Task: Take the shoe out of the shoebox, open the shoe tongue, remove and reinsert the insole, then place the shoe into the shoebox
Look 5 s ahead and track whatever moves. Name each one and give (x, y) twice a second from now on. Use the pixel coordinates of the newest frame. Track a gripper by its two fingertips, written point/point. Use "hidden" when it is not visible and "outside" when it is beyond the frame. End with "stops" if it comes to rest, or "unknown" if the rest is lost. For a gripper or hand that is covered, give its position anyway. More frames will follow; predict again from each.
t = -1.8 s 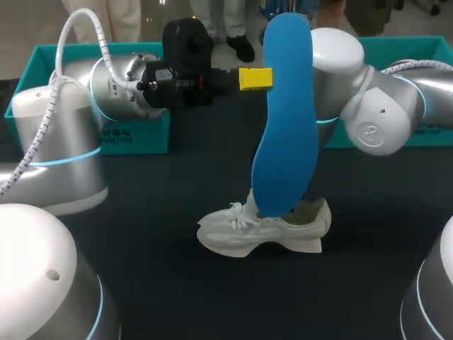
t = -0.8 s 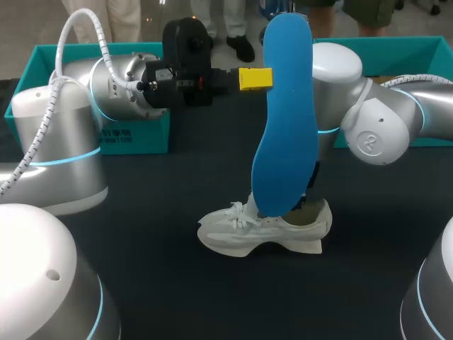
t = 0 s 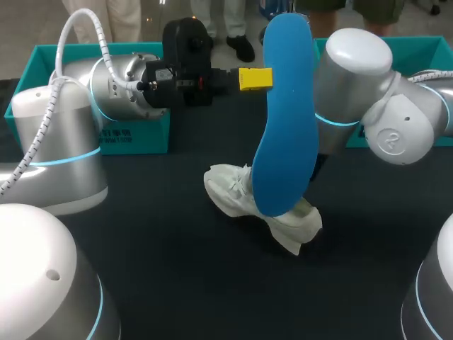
white sneaker: (262, 203) (258, 201) (261, 191) (261, 189) (258, 195) (256, 199) stops
robot's right gripper: (287, 201)/(287, 200) (282, 202)/(282, 201) (280, 198)/(282, 197) (276, 201)/(277, 201) (270, 205)/(272, 205) (265, 207)/(273, 207) (257, 194)/(289, 196) (267, 191)/(298, 195) (266, 178)/(294, 190) (286, 152)/(304, 171) (293, 150)/(309, 169)

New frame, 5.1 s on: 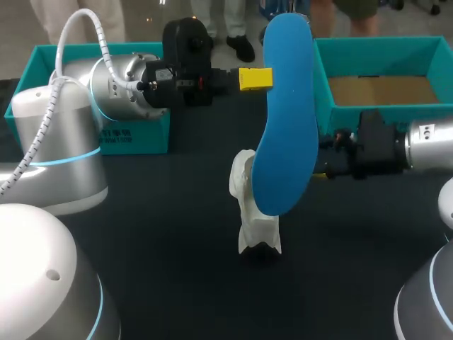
blue and black insole: (287, 118) (287, 118) (287, 118) (287, 118) (287, 118) (270, 108) (267, 108) (267, 111) (260, 116) (257, 118) (258, 122)
robot's left gripper: (271, 77)/(270, 77) (271, 77)/(270, 77) (271, 77)/(270, 77) (271, 77)/(270, 77) (271, 77)/(270, 77) (255, 84)/(254, 85) (251, 90)/(250, 91) (251, 93)/(250, 95) (241, 111)/(240, 112) (239, 113)/(239, 114) (240, 127)/(239, 128)
robot's right gripper: (293, 150)/(309, 169) (292, 144)/(307, 164) (294, 106)/(302, 133) (292, 100)/(296, 131) stops

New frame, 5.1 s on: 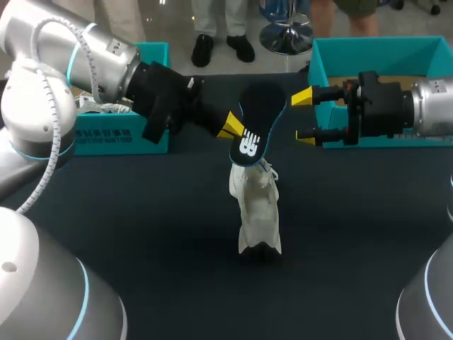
blue and black insole: (258, 123) (265, 123) (271, 124) (277, 124) (277, 121) (276, 126) (273, 132) stops
robot's left gripper: (240, 131)/(240, 132) (253, 138)/(252, 138) (265, 142)/(264, 143) (267, 140)/(266, 140) (268, 137)/(259, 145) (270, 115)/(241, 139) (271, 101)/(234, 121) (270, 85)/(228, 95) (277, 79)/(232, 83) (280, 83)/(234, 81) (286, 82)/(239, 81)
robot's right gripper: (292, 103)/(296, 133) (286, 99)/(291, 130) (280, 105)/(283, 123) (279, 117)/(280, 119) (281, 117)/(281, 119) (280, 123)/(280, 124) (276, 130)/(276, 131) (273, 129)/(274, 131) (270, 132)/(270, 133) (272, 132)/(272, 133) (274, 131)/(274, 132)

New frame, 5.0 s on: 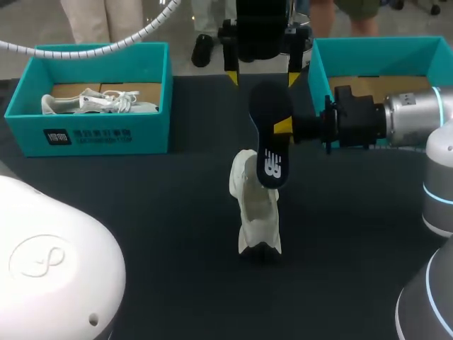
robot's left gripper: (286, 82)/(239, 81) (290, 80)/(244, 83) (281, 86)/(237, 94) (272, 86)/(232, 101) (263, 84)/(232, 105) (256, 80)/(237, 108) (250, 80)/(239, 110) (254, 94)/(247, 124) (264, 99)/(261, 117) (266, 106)/(264, 116) (265, 115)/(265, 117)
robot's right gripper: (274, 131)/(274, 132) (275, 131)/(275, 132) (280, 129)/(280, 130) (282, 128)/(282, 129) (283, 126)/(283, 128) (282, 126)/(282, 128) (282, 123)/(282, 125) (275, 122)/(275, 123) (266, 123)/(267, 125) stops

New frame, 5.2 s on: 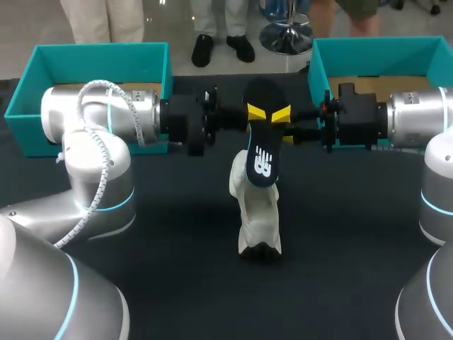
blue and black insole: (264, 131) (261, 134) (261, 138) (260, 139) (261, 140) (263, 139) (265, 137) (266, 137) (265, 140) (256, 151) (244, 165)
robot's left gripper: (264, 117)/(264, 119) (260, 119)/(260, 121) (258, 122)/(258, 125) (258, 125)/(257, 127) (258, 126)/(258, 128) (261, 125)/(260, 127) (264, 125)/(264, 128) (263, 124)/(262, 127) (263, 124)/(262, 127) (255, 142)/(254, 145) (241, 162)/(240, 165)
robot's right gripper: (272, 120)/(274, 131) (289, 111)/(299, 142) (291, 118)/(304, 146) (325, 131)/(341, 155) (353, 140)/(376, 162) (365, 154)/(388, 177) stops

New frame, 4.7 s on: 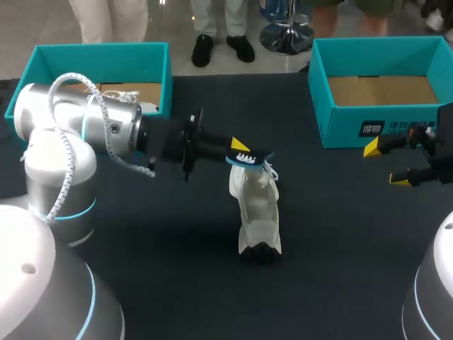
blue and black insole: (249, 157) (241, 171) (241, 171) (248, 186) (247, 196) (247, 205) (249, 209) (249, 206) (250, 205) (254, 207) (258, 208)
robot's left gripper: (248, 151)/(248, 154) (240, 164)/(239, 167) (240, 164)/(239, 167) (246, 178)/(246, 181) (249, 197)/(249, 200) (246, 201)/(245, 204) (246, 206)/(245, 209) (249, 201)/(248, 204) (248, 202)/(247, 205) (251, 204)/(250, 207) (259, 205)/(258, 207)

